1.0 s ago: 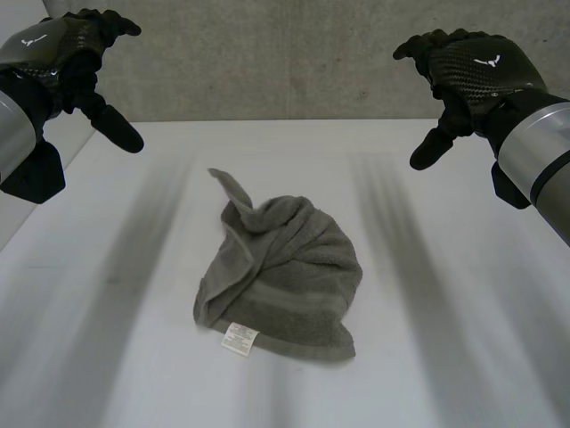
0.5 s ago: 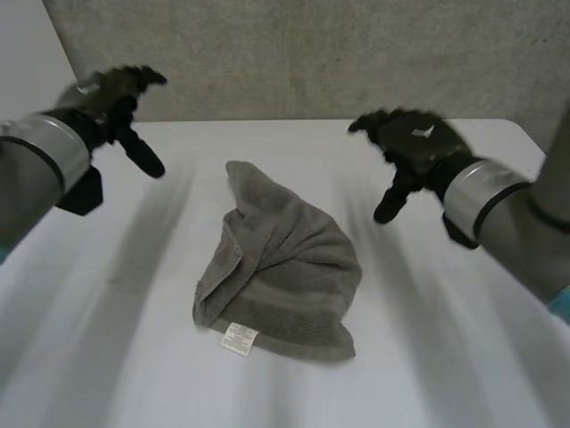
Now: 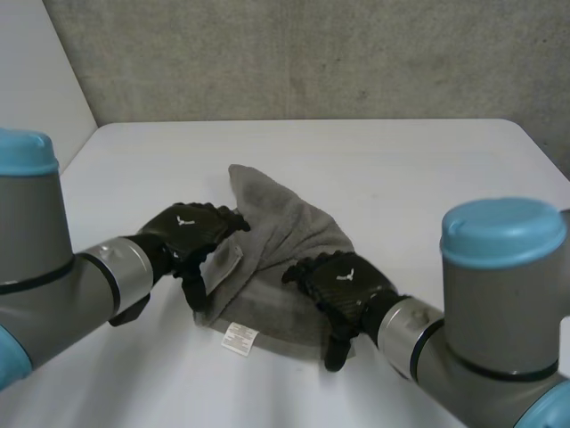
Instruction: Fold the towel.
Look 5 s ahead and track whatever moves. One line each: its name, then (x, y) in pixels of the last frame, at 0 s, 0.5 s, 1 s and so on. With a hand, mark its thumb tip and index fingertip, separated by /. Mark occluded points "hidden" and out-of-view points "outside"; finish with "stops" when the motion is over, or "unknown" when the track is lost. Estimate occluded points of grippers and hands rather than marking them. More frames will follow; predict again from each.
gray towel: (278, 271) (305, 266) (331, 261) (333, 256) (321, 251) (321, 249) (321, 248) (321, 246) (325, 244) (328, 243) (330, 212)
left hand: (199, 309)/(248, 228) (196, 296)/(225, 240) (192, 283)/(202, 252) (188, 255)/(190, 229) (185, 226)/(189, 192) (183, 236)/(191, 187) (182, 245)/(194, 182) (183, 254)/(199, 179) (193, 255)/(211, 183) (202, 256)/(223, 187) (208, 257)/(231, 189)
right hand: (331, 368)/(283, 281) (381, 308)/(348, 252) (432, 248)/(412, 223) (453, 224)/(437, 192) (457, 223)/(439, 167) (469, 215)/(454, 174) (482, 206)/(469, 182) (490, 199)/(479, 187) (481, 197)/(471, 185) (473, 195)/(463, 182) (468, 193)/(458, 181)

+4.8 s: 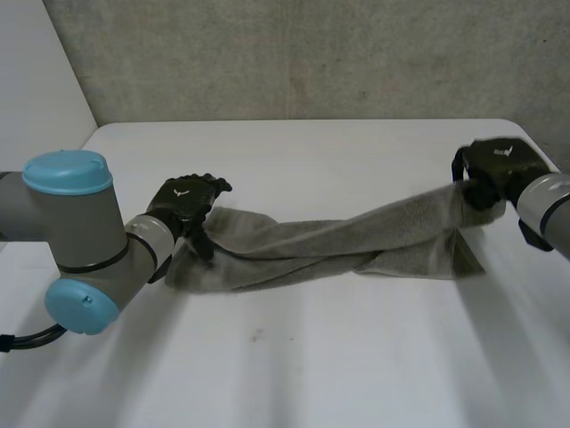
gray towel: (330, 242) (328, 167) (326, 92) (308, 135) (286, 234) (290, 259) (296, 260) (308, 241) (308, 234) (298, 240) (298, 240)
left hand: (208, 257)/(231, 189) outside outside outside (146, 291)/(154, 278) (143, 297)/(152, 283) (170, 254)/(180, 241) (195, 206)/(205, 193) (197, 182)/(212, 147) (170, 204)/(191, 134) (153, 256)/(171, 183)
right hand: (468, 193)/(458, 181) outside outside outside (471, 255)/(457, 248) (494, 266)/(478, 256) (472, 239)/(458, 229) (457, 206)/(447, 190) (458, 186)/(446, 142) (464, 213)/(444, 143) (462, 276)/(437, 218)

